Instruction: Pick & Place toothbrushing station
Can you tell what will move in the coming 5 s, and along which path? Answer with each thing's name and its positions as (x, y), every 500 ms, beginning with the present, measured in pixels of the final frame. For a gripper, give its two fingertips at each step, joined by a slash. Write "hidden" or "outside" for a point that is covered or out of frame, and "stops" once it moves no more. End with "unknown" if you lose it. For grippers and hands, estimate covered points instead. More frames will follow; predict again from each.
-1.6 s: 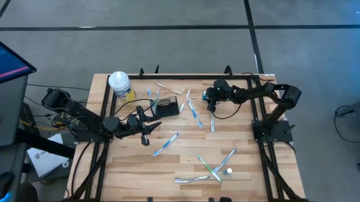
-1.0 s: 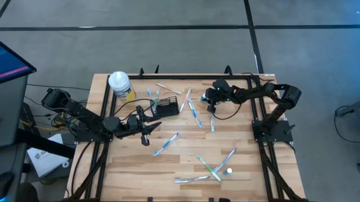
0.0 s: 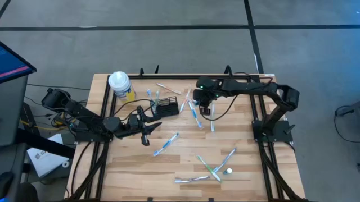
teal toothpaste tube with white cap: (197, 103) (193, 111) (189, 119) (188, 123) (187, 124) (187, 124) (186, 126) (186, 128) stops
robot's left gripper: (161, 119)/(162, 122) (169, 120)/(170, 124) (181, 123)/(182, 127) (180, 118)/(183, 124) (184, 118)/(187, 126) (188, 117)/(190, 123) (188, 123)/(189, 126) (186, 126)/(187, 130) (184, 129)/(185, 133) (181, 131)/(182, 136) (180, 125)/(181, 131)
robot's right gripper: (196, 104)/(196, 102) (190, 114)/(190, 112) (189, 123)/(189, 121) (188, 124)/(187, 122) (187, 125)/(187, 123) (187, 125)/(187, 123) (187, 125)/(186, 123) (187, 128)/(186, 126) stops

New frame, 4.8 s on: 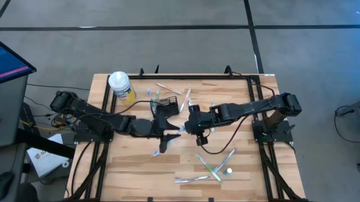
teal toothpaste tube with white cap: (184, 129) (188, 130) (191, 132) (194, 133) (199, 134) (199, 134) (198, 133) (197, 134) (196, 133) stops
robot's right gripper: (188, 129)/(187, 127) (187, 129)/(187, 128) (187, 129)/(187, 129) (192, 133)/(192, 133) (198, 131)/(198, 131) (204, 132)/(204, 131) (200, 137)/(204, 132) (198, 141)/(203, 135) (194, 140)/(200, 134) (191, 136)/(197, 131) (193, 137)/(199, 132)

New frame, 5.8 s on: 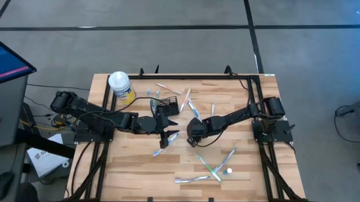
teal toothpaste tube with white cap: (193, 132) (192, 132) (191, 133) (191, 134) (191, 135) stops
robot's left gripper: (178, 124)/(179, 130) (178, 124)/(179, 130) (178, 124)/(179, 130) (178, 124)/(179, 130) (178, 126)/(179, 131) (181, 131)/(182, 135) (184, 131)/(184, 136) (184, 132)/(184, 136) (184, 133)/(184, 137) (186, 132)/(187, 138) (188, 134)/(188, 138)
robot's right gripper: (195, 137)/(198, 133) (194, 137)/(197, 135) (194, 137)/(196, 135) (193, 138)/(194, 136) (193, 140)/(194, 138) stops

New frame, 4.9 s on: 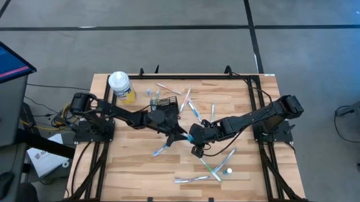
teal toothpaste tube with white cap: (189, 137) (189, 137) (188, 137) (188, 138) (184, 135) (179, 129) (174, 117) (170, 106) (166, 102) (164, 104) (164, 105)
robot's left gripper: (187, 134)/(188, 138) (190, 136)/(190, 140) (190, 137)/(190, 139) (190, 138)/(189, 140) (186, 137)/(186, 139) (176, 127)/(176, 130) (169, 116)/(169, 119) (165, 100)/(166, 102) (164, 100)/(166, 102) (162, 101)/(164, 103) (163, 104)/(165, 106)
robot's right gripper: (191, 142)/(192, 140) (191, 142)/(192, 140) (191, 142)/(192, 140) (191, 144)/(193, 139) (193, 145)/(195, 137) (195, 138)/(197, 132) (197, 127)/(199, 121) (197, 113)/(198, 109) (196, 111)/(197, 107) stops

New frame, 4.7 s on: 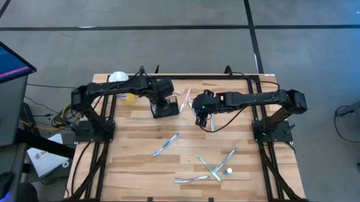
robot's left gripper: (163, 102)/(165, 105) (163, 104)/(165, 107) (162, 107)/(163, 110) (162, 108)/(164, 111) (163, 107)/(164, 111) (162, 107)/(164, 111) (162, 108)/(164, 112) (163, 108)/(164, 112) (162, 107)/(164, 112) (162, 106)/(164, 110) (162, 104)/(164, 108)

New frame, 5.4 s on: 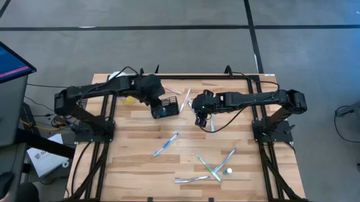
robot's left gripper: (162, 103)/(164, 108) (167, 118)/(167, 123) (171, 128)/(171, 134) (175, 133)/(175, 138) (179, 138)/(178, 144) stops
robot's right gripper: (194, 111)/(196, 107) (201, 121)/(202, 117) (216, 140)/(217, 135) (228, 151)/(229, 146) (236, 158)/(236, 153) (236, 161)/(236, 157) (237, 168)/(236, 164) (236, 169)/(235, 166) (235, 175)/(234, 167) (232, 176)/(231, 168) (227, 175)/(226, 168)

